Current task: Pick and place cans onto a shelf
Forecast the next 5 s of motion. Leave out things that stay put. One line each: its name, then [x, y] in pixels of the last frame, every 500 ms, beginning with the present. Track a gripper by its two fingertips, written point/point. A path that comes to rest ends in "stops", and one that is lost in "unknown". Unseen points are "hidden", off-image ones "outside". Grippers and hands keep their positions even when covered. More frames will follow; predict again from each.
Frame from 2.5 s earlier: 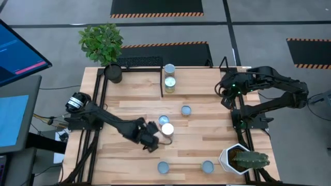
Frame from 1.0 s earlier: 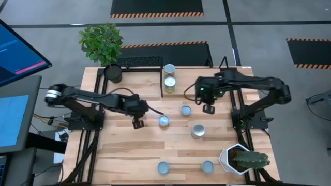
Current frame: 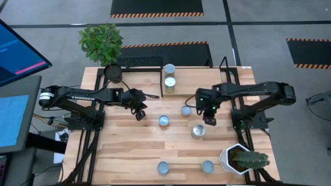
tall silver-topped can: [198, 132] [198, 132] [197, 132] [195, 129] [192, 109] [189, 89] [186, 75] [183, 76] stops
robot's right gripper: [203, 120]/[203, 119] [202, 125]/[202, 122] [199, 128]/[199, 122] [199, 125]/[199, 124] [197, 116]/[197, 116] [196, 82]/[196, 82] [190, 68]/[190, 68] [186, 70]/[186, 70] stops

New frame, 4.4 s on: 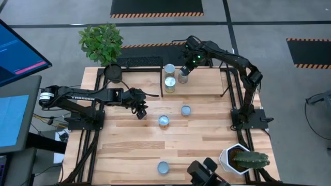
robot's left gripper: [146, 103]/[148, 106] [146, 103]/[148, 106] [146, 102]/[148, 106] [146, 102]/[148, 106] [146, 102]/[148, 106] [146, 102]/[148, 106] [152, 102]/[154, 106] [159, 110]/[160, 114] [161, 114]/[162, 117] [162, 116]/[163, 119] [167, 114]/[168, 116]
robot's right gripper: [186, 69]/[188, 67] [187, 67]/[189, 65] [184, 82]/[185, 80] [185, 81]/[186, 79] [185, 79]/[186, 77] [197, 87]/[199, 85] [207, 88]/[208, 85] [217, 86]/[219, 83] [229, 84]/[231, 81] [238, 83]/[239, 80] [239, 84]/[241, 80]

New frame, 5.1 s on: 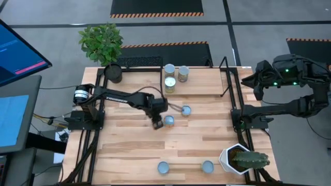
orange striped can: [169, 121] [182, 120] [192, 120] [192, 120] [192, 120] [192, 120] [191, 120] stops
robot's left gripper: [159, 118]/[160, 120] [176, 118]/[176, 119] [164, 122]/[164, 122] [148, 118]/[148, 118] [144, 120]/[144, 120] [143, 118]/[143, 118] [141, 116]/[141, 116] stops
robot's right gripper: [239, 84]/[241, 80] [239, 84]/[241, 81] [233, 85]/[234, 82] [214, 94]/[215, 91] [199, 106]/[200, 103] [193, 116]/[193, 113] [191, 118]/[192, 115] [190, 113]/[191, 110] [192, 115]/[193, 112] [191, 116]/[191, 113] [192, 113]/[193, 113]

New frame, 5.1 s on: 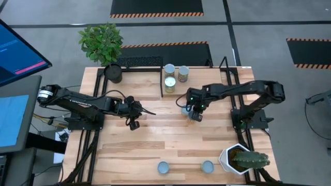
orange striped can: [192, 117] [200, 92] [199, 79] [197, 78] stops
robot's left gripper: [142, 115]/[142, 115] [142, 114]/[142, 114] [142, 114]/[142, 114] [142, 113]/[142, 113] [142, 113]/[142, 113] [142, 113]/[142, 113] [144, 114]/[144, 114] [156, 139]/[156, 139] [164, 164]/[164, 164] [160, 170]/[160, 170] [163, 167]/[163, 167]
robot's right gripper: [194, 112]/[194, 112] [202, 86]/[202, 86] [201, 75]/[201, 75] [200, 74]/[200, 74] [200, 72]/[201, 70] [199, 80]/[200, 79] [199, 109]/[200, 107] [200, 115]/[200, 113] [212, 135]/[211, 133] [209, 158]/[208, 157] [209, 167]/[209, 166]

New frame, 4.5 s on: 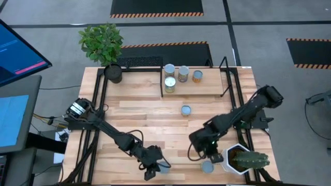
short silver can: [163, 167] [163, 167] [163, 167] [164, 165] [170, 149] [172, 144] stops
robot's left gripper: [160, 170]/[160, 170] [163, 167]/[163, 167] [166, 168]/[166, 168] [165, 164]/[165, 164] [174, 139]/[174, 139] [161, 156]/[161, 156] [148, 166]/[148, 166] [147, 166]/[147, 166] [148, 165]/[148, 165] [149, 164]/[149, 164] [152, 160]/[152, 160]
robot's right gripper: [209, 158]/[208, 157] [209, 167]/[209, 166] [208, 168]/[207, 167] [208, 167]/[207, 167] [208, 167]/[208, 166] [209, 169]/[209, 168] [208, 168]/[208, 167] [207, 163]/[207, 162] [202, 145]/[202, 145] [201, 127]/[201, 126] [202, 118]/[202, 118]

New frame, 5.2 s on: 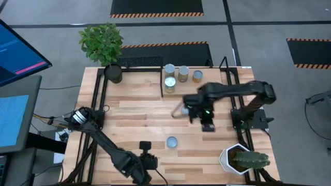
short silver can: [172, 143] [172, 143] [173, 140] [177, 128] stops
short green-labelled can: hidden [201, 115] [201, 115] [201, 115] [201, 115] [201, 115] [201, 115] [201, 115] [200, 114] [199, 110] [199, 101]
robot's left gripper: [154, 158]/[154, 158] [168, 154]/[168, 154] [171, 149]/[171, 149] [172, 130]/[172, 130] [154, 123]/[154, 123] [151, 118]/[151, 118] [155, 114]/[155, 114] [148, 112]/[148, 112] stops
robot's right gripper: [207, 128]/[207, 127] [217, 124]/[217, 123] [217, 120]/[218, 119] [215, 115]/[215, 115] [213, 91]/[213, 91] [215, 96]/[215, 95] [203, 103]/[204, 102] [199, 109]/[201, 106] [200, 113]/[202, 108] [199, 108]/[199, 108] [199, 97]/[199, 97]

